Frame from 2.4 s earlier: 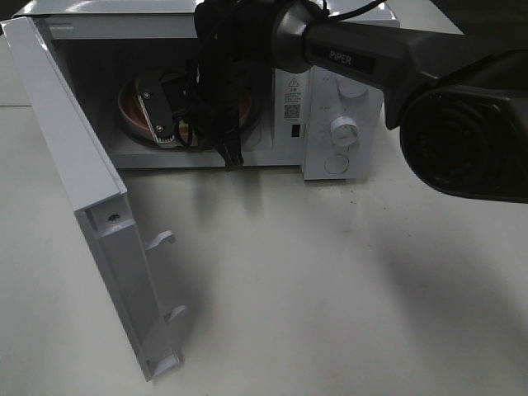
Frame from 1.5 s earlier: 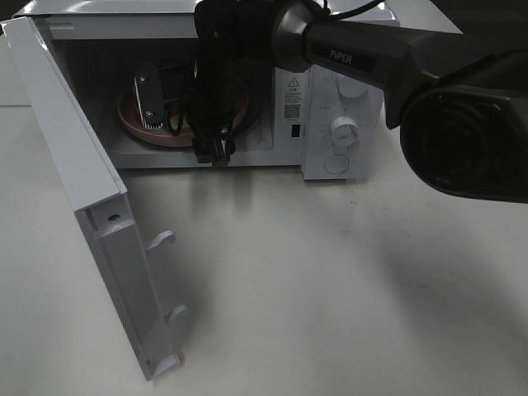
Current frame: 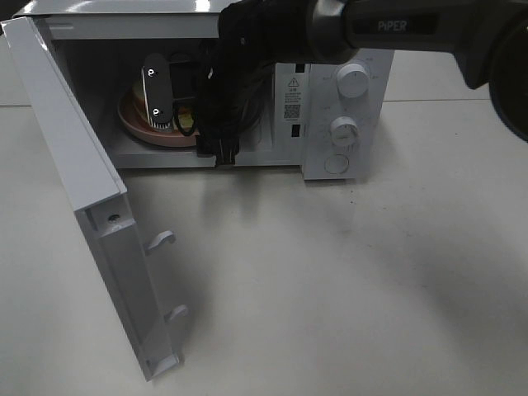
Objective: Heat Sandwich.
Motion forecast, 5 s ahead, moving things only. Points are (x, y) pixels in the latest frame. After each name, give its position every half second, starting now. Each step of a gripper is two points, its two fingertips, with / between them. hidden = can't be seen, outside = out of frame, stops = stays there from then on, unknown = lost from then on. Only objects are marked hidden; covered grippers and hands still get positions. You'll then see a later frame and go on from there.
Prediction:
right gripper: (202, 121)/(202, 149) (214, 135)/(215, 165) (235, 151)/(235, 182) (264, 165)/(261, 197) (295, 177)/(289, 212) (334, 199)/(323, 235) (394, 232)/(380, 268) (476, 279)/(455, 315) outside outside outside

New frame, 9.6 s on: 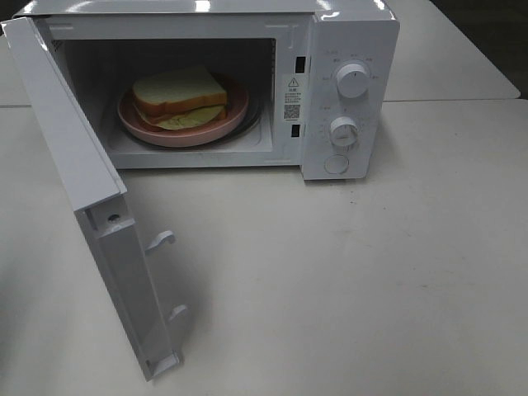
white microwave door: (91, 193) (91, 193) (91, 193) (91, 193) (110, 183) (143, 160) (161, 141) (167, 127) (172, 114) (173, 108) (173, 105)
left gripper: outside outside outside (20, 179)/(22, 186) (76, 176)/(78, 182) (128, 158)/(131, 164) (173, 146)/(175, 152) (211, 135)/(214, 140) (248, 123)/(251, 127) (256, 116)/(260, 120) (258, 110)/(262, 114)

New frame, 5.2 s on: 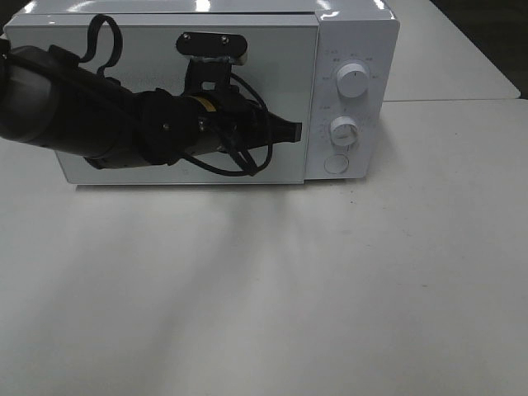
left gripper: (258, 108)/(262, 112) (267, 103)/(271, 107) (266, 102)/(270, 107) (258, 107)/(263, 111) (249, 144)/(254, 148) (266, 185)/(272, 189) (214, 242)/(222, 247) outside outside outside outside

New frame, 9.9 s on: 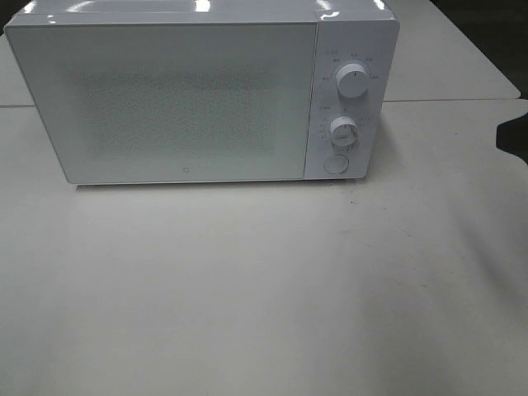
right gripper: (497, 141)/(499, 130) (463, 134)/(473, 123) (417, 162)/(437, 155) (370, 176)/(402, 173) (350, 188)/(391, 188) (349, 180)/(393, 181) (350, 153)/(393, 155) (324, 149)/(367, 149) (318, 142)/(361, 142) (318, 136)/(360, 136) (318, 136)/(360, 136)

